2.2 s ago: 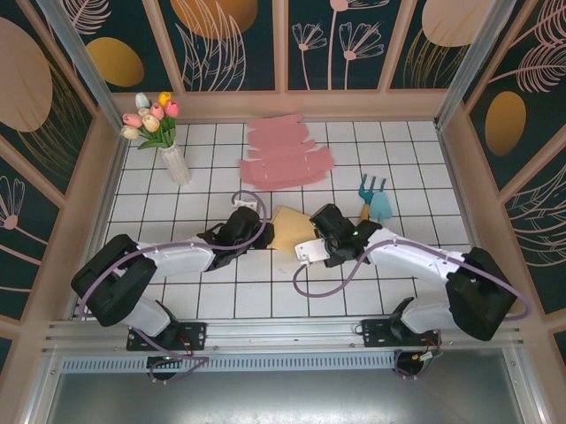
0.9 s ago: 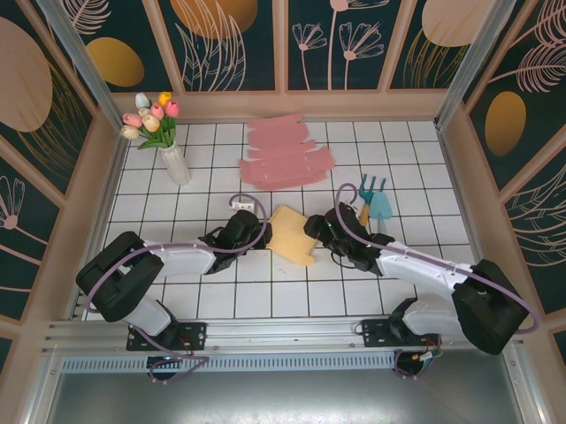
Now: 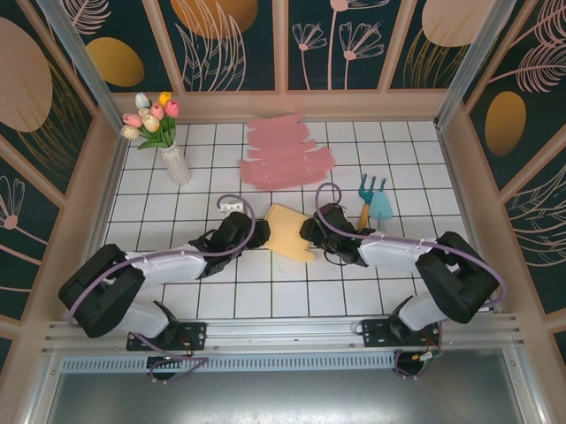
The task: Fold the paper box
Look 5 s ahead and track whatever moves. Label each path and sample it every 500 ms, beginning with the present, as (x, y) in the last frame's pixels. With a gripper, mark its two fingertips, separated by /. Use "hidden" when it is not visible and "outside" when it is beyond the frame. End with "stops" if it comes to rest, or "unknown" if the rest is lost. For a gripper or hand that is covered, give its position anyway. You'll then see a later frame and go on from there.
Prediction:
robot's left gripper: (244, 228)/(264, 225) (239, 227)/(266, 214) (244, 233)/(271, 220) stops
robot's right gripper: (306, 229)/(321, 236) (304, 227)/(319, 231) (299, 226)/(314, 228) (298, 226)/(313, 227) (297, 222)/(311, 223) (297, 221)/(310, 221) (301, 225)/(314, 226) (305, 249)/(315, 250) (299, 242)/(310, 244) (296, 246)/(307, 247) (291, 250)/(301, 251)

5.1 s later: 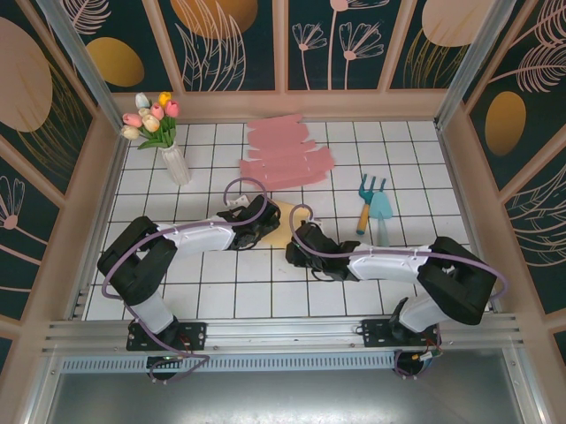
robot's right gripper: (290, 251)/(300, 251) (288, 250)/(297, 250) (288, 250)/(297, 250) (292, 249)/(297, 248) (296, 246)/(301, 245) (296, 239)/(307, 239) (296, 244)/(307, 244) (291, 241)/(301, 241) stops

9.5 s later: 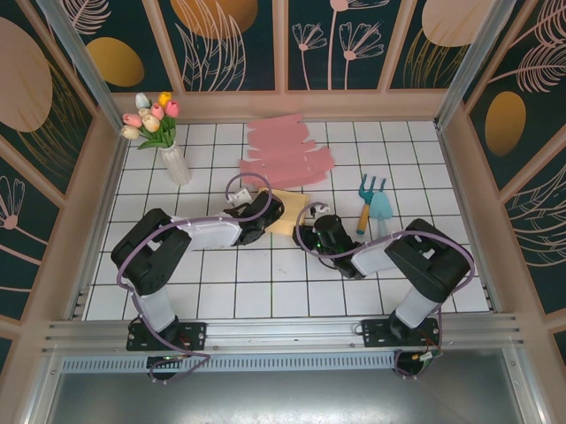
robot's right gripper: (296, 229)/(303, 229) (297, 228)/(304, 228) (299, 227)/(306, 227) (303, 232)/(311, 232) (299, 228)/(307, 228) (298, 220)/(306, 220) (295, 222)/(302, 222) (286, 223)/(292, 223) (290, 221)/(296, 221) (295, 222)/(300, 222) (300, 222)/(304, 223)

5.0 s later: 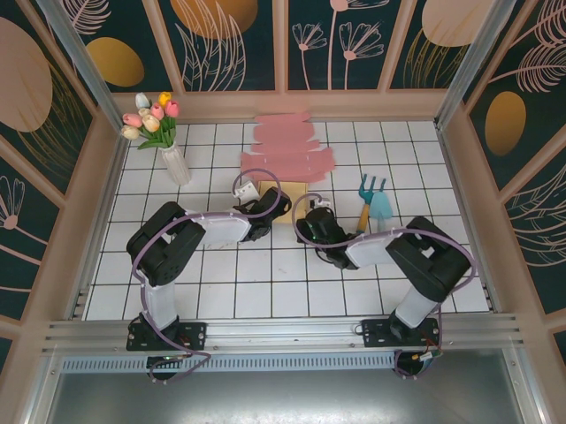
yellow paper box: (282, 201) (281, 204) (279, 211) (276, 215) (277, 213) (285, 216) (287, 221) (290, 223) stops
flat pink box blank: (287, 151) (282, 150) (278, 153) stops
robot's left gripper: (253, 214)/(271, 202) (252, 218)/(271, 207) (257, 229)/(279, 224) (254, 199)/(276, 197) (269, 195)/(287, 195) (274, 202)/(292, 200) (254, 223)/(273, 219) (264, 235)/(283, 232) (263, 227)/(282, 223) (262, 214)/(283, 211) (281, 197)/(302, 196)
robot's right gripper: (300, 222)/(304, 223) (304, 214)/(308, 215) (315, 209)/(316, 209) (309, 209)/(309, 209) (306, 206)/(307, 207) (311, 205)/(311, 205) (314, 235)/(315, 235) (302, 247)/(302, 248) (289, 254)/(290, 254) (316, 229)/(317, 229) (327, 220)/(327, 220)

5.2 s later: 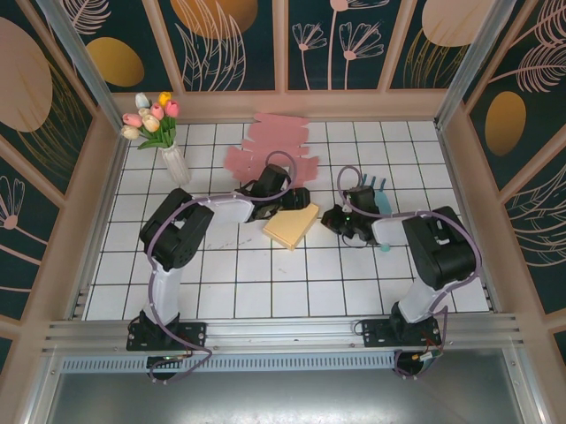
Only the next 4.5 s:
yellow paper box: (291, 223) (291, 223) (291, 222) (292, 220) (297, 215) (318, 200) (329, 202) stops
robot's left gripper: (286, 198)/(306, 197) (285, 198)/(305, 197) (245, 227)/(269, 214) (263, 240)/(283, 225) (267, 230)/(286, 218) (292, 203)/(313, 195) (302, 197)/(324, 192) (291, 192)/(315, 188) (234, 188)/(260, 182) (234, 191)/(260, 186)
robot's right gripper: (323, 220)/(323, 220) (319, 217)/(322, 219) (318, 196)/(335, 198) (302, 202)/(322, 199) (300, 207)/(312, 205) (332, 187)/(343, 188) (344, 197)/(356, 201) (348, 188)/(364, 192) (321, 156)/(335, 159) (309, 159)/(318, 161)

